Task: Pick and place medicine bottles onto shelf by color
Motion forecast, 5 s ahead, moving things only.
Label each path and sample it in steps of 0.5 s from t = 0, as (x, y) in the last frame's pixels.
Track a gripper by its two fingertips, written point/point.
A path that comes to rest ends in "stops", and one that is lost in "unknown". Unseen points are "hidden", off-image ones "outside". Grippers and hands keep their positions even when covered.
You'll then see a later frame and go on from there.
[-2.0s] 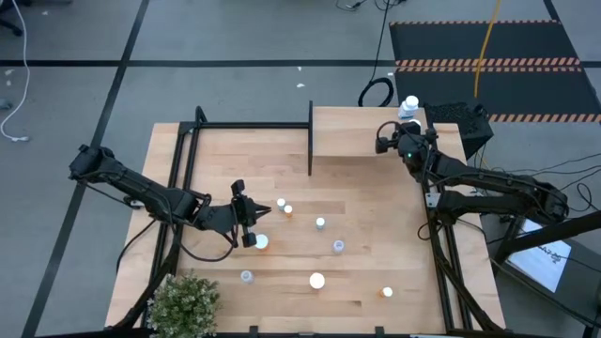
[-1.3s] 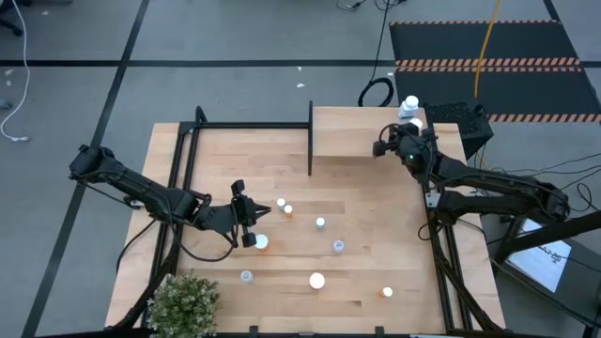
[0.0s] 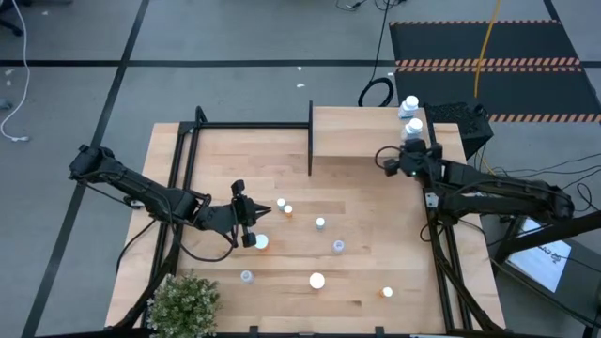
robot's right gripper: (400, 146)/(400, 146) (407, 146)/(407, 146) (410, 141)/(410, 141) (407, 141)/(407, 141) (408, 138)/(408, 138) (408, 138)/(408, 138) (405, 136)/(405, 136) (382, 132)/(382, 132) (372, 150)/(372, 150) (370, 159)/(370, 159) (362, 171)/(362, 171)

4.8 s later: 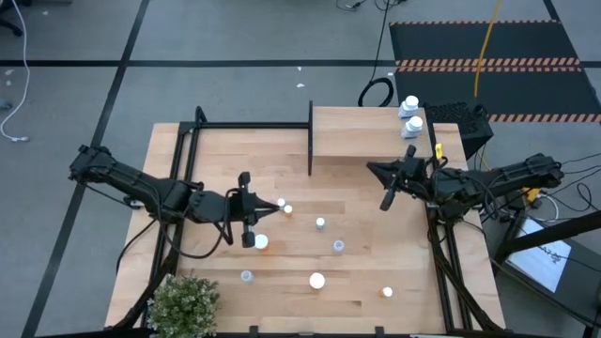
robot's left gripper: (280, 207)/(280, 209) (288, 203)/(288, 210) (281, 237)/(280, 251) (293, 250)/(290, 272) (302, 225)/(301, 244) (307, 197)/(307, 218) (314, 210)/(312, 228) (322, 216)/(320, 237) (313, 248)/(309, 268) (318, 262)/(312, 285) (319, 267)/(313, 290)
robot's right gripper: (367, 164)/(367, 164) (356, 181)/(356, 181) stops

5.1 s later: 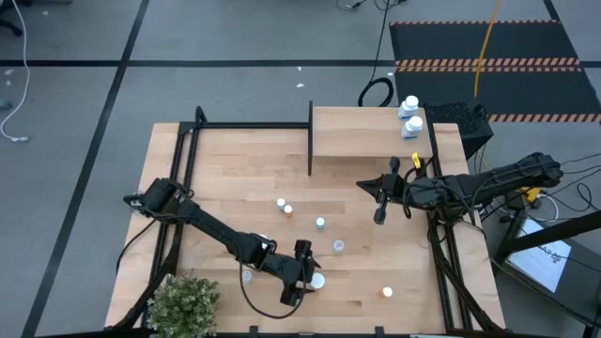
large orange bottle with white cap: (316, 282) (316, 282) (316, 282) (317, 281) (318, 280) (318, 280) (318, 280) (318, 279) (320, 272) (321, 260) (320, 245)
robot's left gripper: (320, 267)/(314, 290) (320, 267)/(314, 289) (320, 267)/(314, 289) (322, 267)/(316, 289) (322, 268)/(316, 287) (321, 271)/(317, 285) (321, 271)/(317, 285) (322, 270)/(318, 284) (324, 263)/(320, 278) (326, 251)/(322, 266) (325, 232)/(322, 248)
robot's right gripper: (357, 183)/(357, 183) (357, 183)/(357, 183) (357, 183)/(357, 183) (357, 183)/(357, 183) (357, 183)/(357, 183) (357, 183)/(357, 183) (357, 183)/(357, 183) (357, 183)/(357, 183) (357, 183)/(357, 183) (357, 183)/(357, 183) (347, 207)/(348, 200)

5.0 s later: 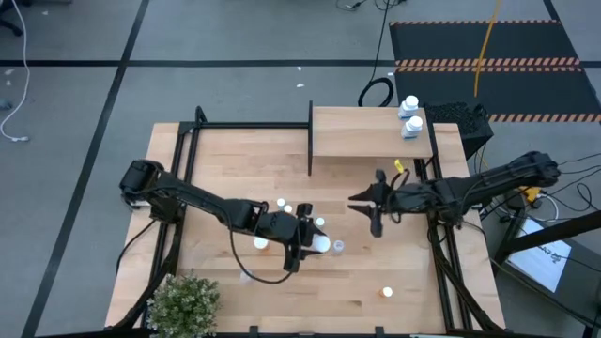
large orange bottle with white cap: (320, 246) (321, 228) (322, 217) (323, 213) (325, 212) (326, 213) (328, 208) (333, 194) (333, 189) stops
robot's left gripper: (325, 234)/(322, 250) (325, 216)/(323, 232) (325, 205)/(324, 221) (327, 202)/(326, 218) (328, 201)/(327, 218) (329, 198)/(328, 220) (311, 191)/(311, 213) (321, 184)/(322, 209) (335, 181)/(338, 206) (334, 184)/(336, 201) (334, 186)/(336, 200)
robot's right gripper: (348, 206)/(349, 199) (338, 225)/(338, 209) (335, 226)/(334, 206) (325, 223)/(326, 203) (324, 220)/(324, 203) (324, 218)/(324, 205) (324, 215)/(325, 202) (330, 199)/(332, 185) (330, 194)/(332, 180) stops

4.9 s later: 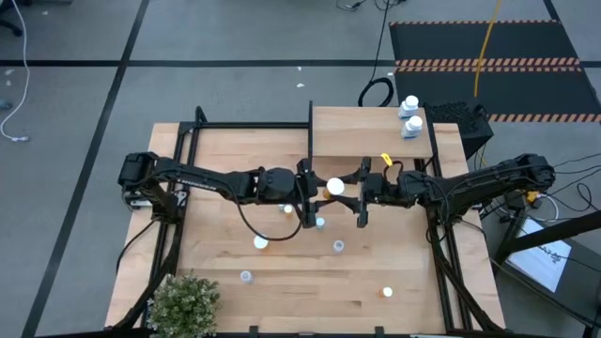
large orange bottle with white cap: (333, 189) (333, 189) (333, 188) (330, 188) (326, 206) (336, 206) (337, 206) (337, 205) (339, 199) (343, 192) (347, 185)
robot's left gripper: (334, 186)/(336, 200) (334, 186)/(335, 200) (333, 184)/(334, 198) (331, 180)/(333, 194) (330, 182)/(332, 193) (320, 180)/(321, 190) (320, 179)/(321, 189) (320, 179)/(321, 189) (320, 178)/(321, 189) (318, 180)/(318, 191) (317, 184)/(317, 194)
robot's right gripper: (330, 194)/(332, 180) (330, 194)/(332, 180) (336, 197)/(339, 178) (341, 192)/(346, 170) (338, 189)/(344, 168) (349, 207)/(355, 188) (339, 213)/(341, 195) (337, 214)/(337, 197) (337, 206)/(337, 196) (338, 203)/(339, 193) (347, 192)/(349, 181)

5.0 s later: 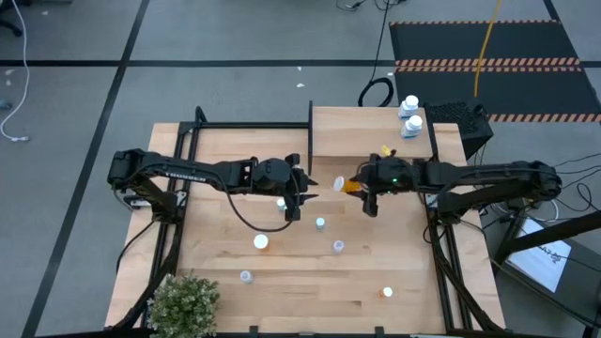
large orange bottle with white cap: (347, 185) (344, 175) (337, 178) (331, 182) stops
robot's left gripper: (317, 184)/(317, 194) (324, 174)/(326, 193) (333, 176)/(334, 198) (334, 177)/(335, 199) (334, 177)/(335, 198) (334, 180)/(335, 194) (334, 182)/(335, 197) (334, 178)/(335, 194) stops
robot's right gripper: (347, 192)/(349, 181) (345, 183)/(346, 172) (338, 185)/(338, 174) (332, 190)/(332, 178) stops

